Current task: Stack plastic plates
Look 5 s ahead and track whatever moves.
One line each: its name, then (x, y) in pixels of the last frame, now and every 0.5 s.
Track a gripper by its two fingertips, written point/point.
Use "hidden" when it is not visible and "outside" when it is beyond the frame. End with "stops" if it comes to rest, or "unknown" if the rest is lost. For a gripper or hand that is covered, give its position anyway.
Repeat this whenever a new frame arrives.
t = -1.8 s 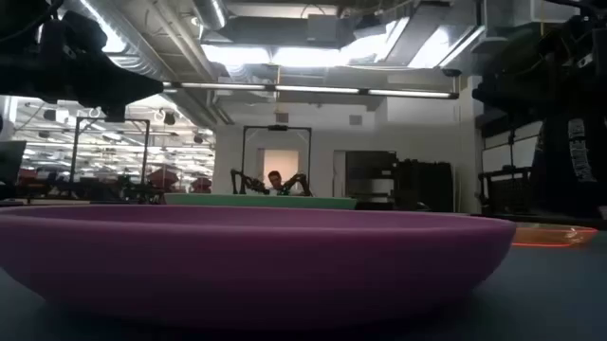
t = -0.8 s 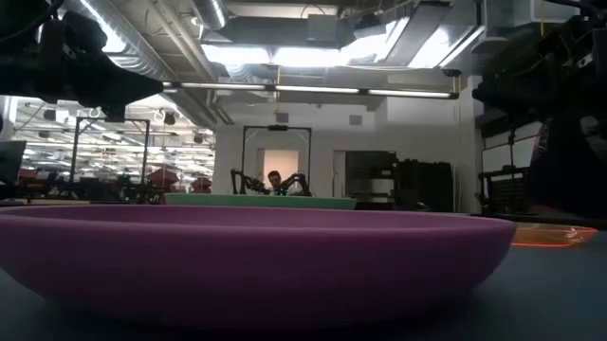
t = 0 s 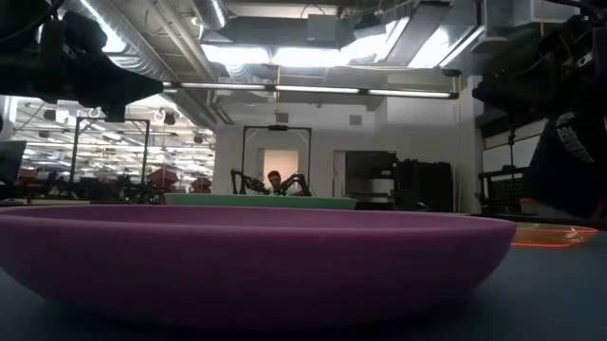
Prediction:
robot's left gripper: (162, 87)/(162, 87) (162, 87)/(162, 87) (162, 87)/(162, 87) (162, 87)/(162, 87) (158, 42)/(158, 41) (162, 51)/(156, 37) (164, 60)/(158, 45) (164, 64)/(159, 49) stops
robot's right gripper: (478, 91)/(473, 96) (474, 91)/(470, 97) (470, 82)/(466, 103) (472, 65)/(466, 89) (471, 77)/(466, 100) (475, 62)/(466, 86) (440, 38)/(434, 65) (371, 58)/(370, 89) (336, 106)/(337, 139) (343, 162)/(346, 187) (341, 196)/(343, 219)

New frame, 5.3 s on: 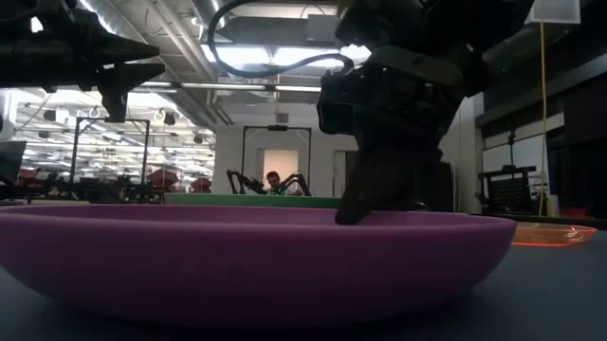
purple plastic plate: (245, 265) (245, 265) (301, 240) (341, 250) (318, 201) (253, 92) (241, 109) (255, 154) (260, 190) (263, 199) (266, 203)
robot's left gripper: (164, 67)/(159, 53) (165, 71)/(160, 57) (165, 71)/(160, 57) (165, 71)/(160, 57) (164, 76)/(160, 62) (164, 80)/(160, 66) stops
robot's right gripper: (344, 228)/(347, 247) (346, 237)/(349, 250) (345, 241)/(346, 245) (345, 242)/(345, 242) (316, 200)/(316, 200) (277, 136)/(277, 136) (268, 127)/(268, 127) (285, 151)/(285, 151) (288, 190)/(288, 190) (293, 196)/(293, 196) (296, 198)/(298, 199)

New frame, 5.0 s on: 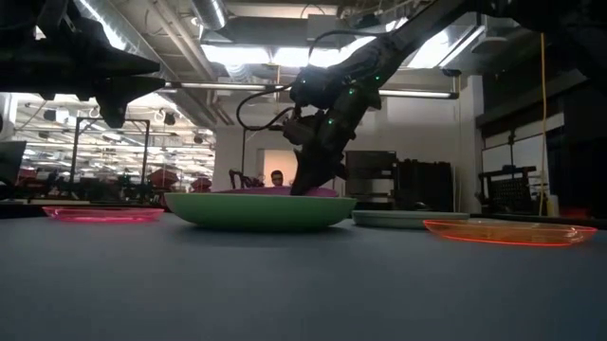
robot's right gripper: (295, 198)/(297, 199) (296, 198)/(300, 200) (291, 177)/(295, 179) (293, 130)/(296, 132) (334, 117)/(335, 119) (382, 116)/(383, 117) (416, 149)/(417, 151) (430, 188)/(433, 189) (425, 203)/(428, 205) (424, 212)/(427, 213) (427, 222)/(430, 223)

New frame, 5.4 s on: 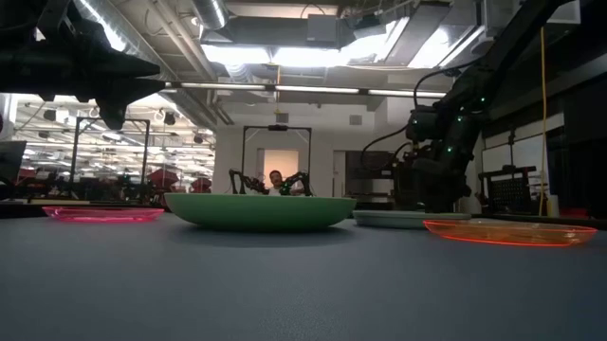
grey-green plastic plate: (412, 220) (400, 209) (384, 190) (347, 144) (298, 122) (290, 152) (281, 182) (281, 196) hidden hidden hidden
robot's left gripper: (164, 85)/(160, 71) (164, 85)/(160, 72) (164, 85)/(160, 72) (165, 87)/(161, 74) (165, 88)/(161, 75) (165, 92)/(161, 79) (164, 92)/(161, 79) (165, 92)/(161, 79) (165, 92)/(161, 79) (166, 97)/(166, 86) (165, 90)/(166, 80)
robot's right gripper: (428, 223)/(428, 223) (420, 217)/(420, 217) (400, 184)/(400, 184) (362, 143)/(362, 143) (309, 128)/(309, 128) (300, 173)/(300, 173) (301, 189)/(301, 189) (300, 189)/(302, 190) (300, 188)/(303, 191) (305, 157)/(308, 160) (345, 116)/(347, 120)

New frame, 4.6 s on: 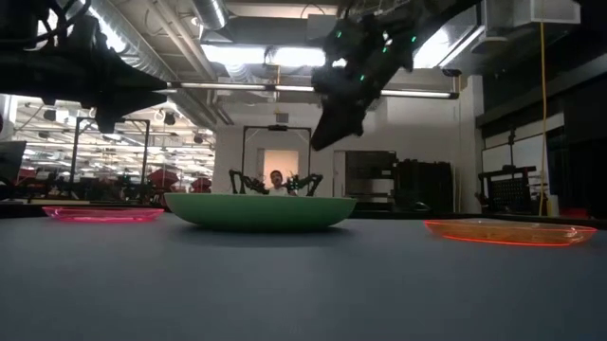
robot's left gripper: (166, 98)/(167, 87) (164, 84)/(166, 74) (167, 72)/(171, 65) (172, 80)/(177, 75) (180, 133)/(182, 130) (176, 163)/(174, 163) (170, 184)/(166, 184) (166, 190)/(161, 190) (160, 191)/(154, 190) (159, 198)/(152, 197) (160, 210)/(153, 210)
robot's right gripper: (313, 145)/(315, 149) (351, 114)/(352, 118) (342, 103)/(344, 108) (340, 99)/(342, 105) (340, 96)/(341, 102) (343, 101)/(345, 107) (346, 103)/(347, 109) stops

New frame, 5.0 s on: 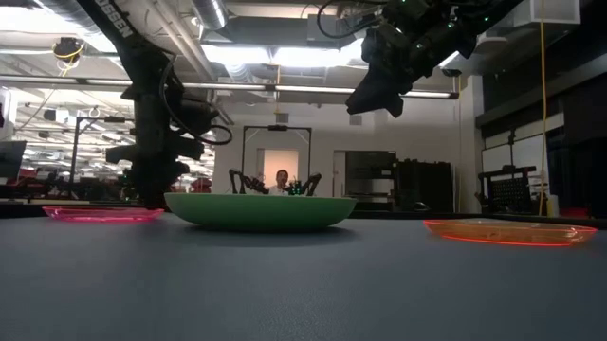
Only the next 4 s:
translucent pink plate: (103, 214) (103, 214) (110, 209) (119, 203) (119, 204) (116, 206) (116, 203) (118, 191) (120, 180)
robot's left gripper: (160, 210)/(153, 210) (157, 210)/(151, 210) (153, 218)/(147, 217) (151, 218)/(148, 218) (150, 215)/(150, 215) (147, 206)/(147, 206) (149, 188)/(149, 188) (147, 167)/(147, 167) (149, 153)/(149, 153)

